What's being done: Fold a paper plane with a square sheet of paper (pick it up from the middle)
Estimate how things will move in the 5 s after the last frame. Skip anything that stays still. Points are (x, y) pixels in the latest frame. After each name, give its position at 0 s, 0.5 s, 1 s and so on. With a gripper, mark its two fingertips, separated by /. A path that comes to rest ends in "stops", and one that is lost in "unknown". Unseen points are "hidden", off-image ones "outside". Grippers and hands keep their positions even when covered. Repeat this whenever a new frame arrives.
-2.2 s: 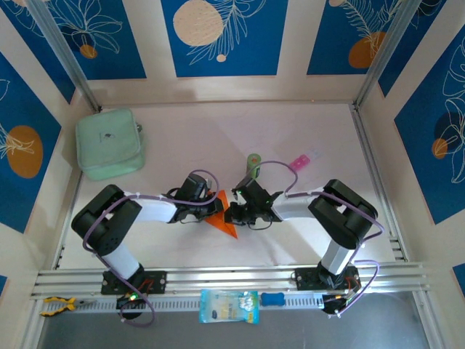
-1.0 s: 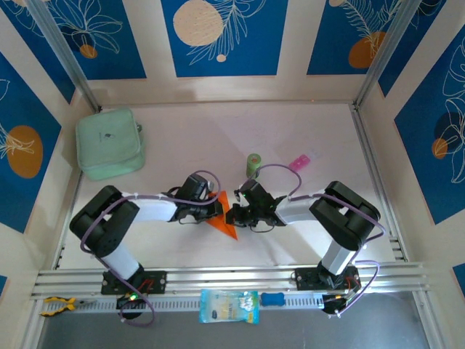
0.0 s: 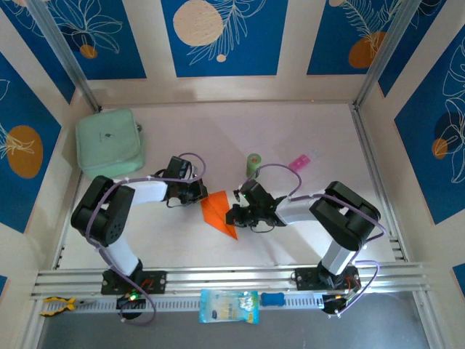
robot's left gripper: (207, 193)/(207, 193) (207, 192)/(207, 192) (199, 185)/(200, 185) (221, 197)/(222, 197) (225, 207)/(225, 207) stops
robot's right gripper: (228, 217)/(228, 217) (228, 217)/(228, 217) (229, 218)/(230, 218) (230, 218)/(230, 219) (232, 219)/(232, 219) (226, 218)/(226, 218) (234, 226)/(234, 226) (236, 225)/(237, 226) (242, 236)/(243, 236) (244, 231)/(245, 231) (228, 215)/(229, 215)

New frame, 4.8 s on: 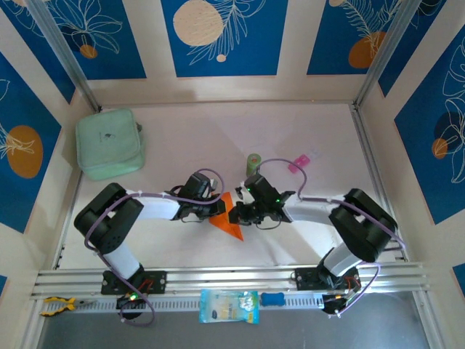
robot's right gripper: (229, 215)/(230, 216) (230, 218)/(231, 218) (226, 211)/(227, 211) (232, 221)/(232, 221) (238, 224)/(239, 224) (236, 226)/(236, 226) (235, 226)/(235, 226) (234, 226)/(234, 226) (235, 226)/(235, 226) (239, 228)/(239, 228) (239, 229)/(239, 229)

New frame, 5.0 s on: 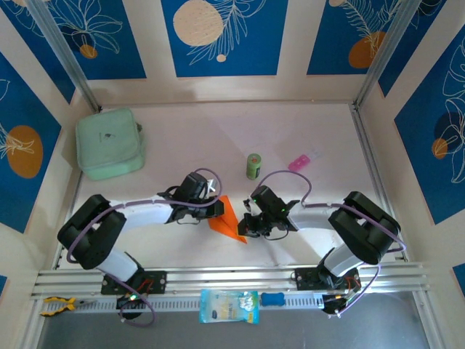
robot's right gripper: (239, 229)/(240, 229) (237, 229)/(238, 229) (236, 229)/(236, 229) (241, 229)/(241, 229) (242, 228)/(242, 228) (243, 221)/(250, 224) (250, 234)/(257, 237) (248, 235)/(253, 238) (247, 235)/(253, 238) (247, 234)/(252, 237) (246, 228)/(251, 232)

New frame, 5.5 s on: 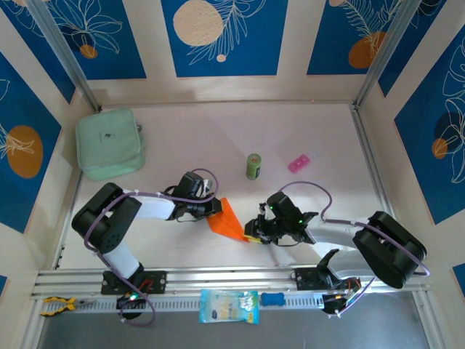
orange folded paper: (225, 220) (225, 220) (225, 216) (230, 199) (233, 195) (230, 207) (224, 211) (224, 211) (228, 211) stops
robot's left gripper: (223, 207)/(223, 206) (223, 207)/(223, 206) (222, 207)/(223, 206) (208, 192)/(218, 189) (158, 193)/(172, 186) (143, 199)/(158, 191) (152, 196)/(164, 191) (167, 201)/(178, 196) (178, 207)/(188, 203) (197, 208)/(201, 206) (227, 202)/(230, 201)
robot's right gripper: (245, 228)/(250, 232) (245, 231)/(248, 233) (244, 230)/(245, 231) (239, 213)/(240, 213) (251, 203)/(251, 202) (230, 223)/(232, 221) (229, 217)/(233, 216) (228, 222)/(229, 222) (224, 223)/(225, 224) (229, 212)/(232, 215) (253, 204)/(256, 206)

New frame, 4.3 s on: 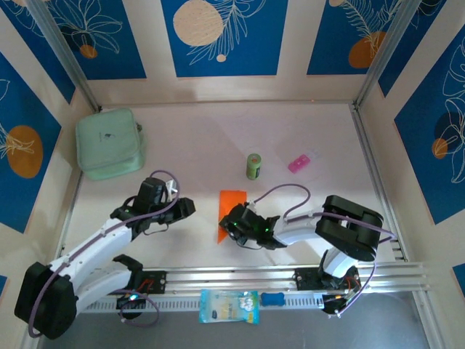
robot's left gripper: (188, 207)/(194, 204) (218, 205)/(221, 204) (228, 205)/(230, 204) (228, 207)/(229, 207) (228, 207)/(229, 207) (228, 207)/(229, 207) (228, 207)/(229, 207) (228, 207)/(229, 207) (228, 207)/(230, 207) (219, 204)/(225, 203) (223, 223)/(232, 229)
robot's right gripper: (224, 217)/(226, 220) (250, 204)/(252, 207) (251, 206)/(255, 209) (245, 205)/(251, 210) (243, 204)/(249, 209) (242, 200)/(248, 205) (241, 199)/(245, 202) (242, 200)/(245, 203) (243, 201)/(244, 202) (247, 198)/(247, 198) (253, 205)/(253, 205)

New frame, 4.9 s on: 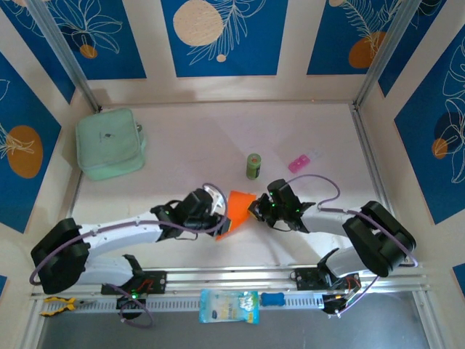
robot's left gripper: (221, 217)/(230, 221) (228, 225)/(237, 233) (228, 225)/(234, 231) (229, 225)/(234, 229) (228, 225)/(232, 229) (229, 227)/(231, 228) (231, 228)/(232, 229) (233, 231)/(233, 231) (226, 231)/(226, 231) stops
robot's right gripper: (252, 205)/(252, 205) (254, 205)/(254, 205) (255, 204)/(255, 205) (255, 206)/(256, 206) (256, 206)/(256, 206) (256, 206)/(256, 206) (264, 198)/(270, 206) (272, 203)/(278, 211) (264, 205)/(271, 209) (250, 210)/(255, 212) (236, 211)/(239, 212)

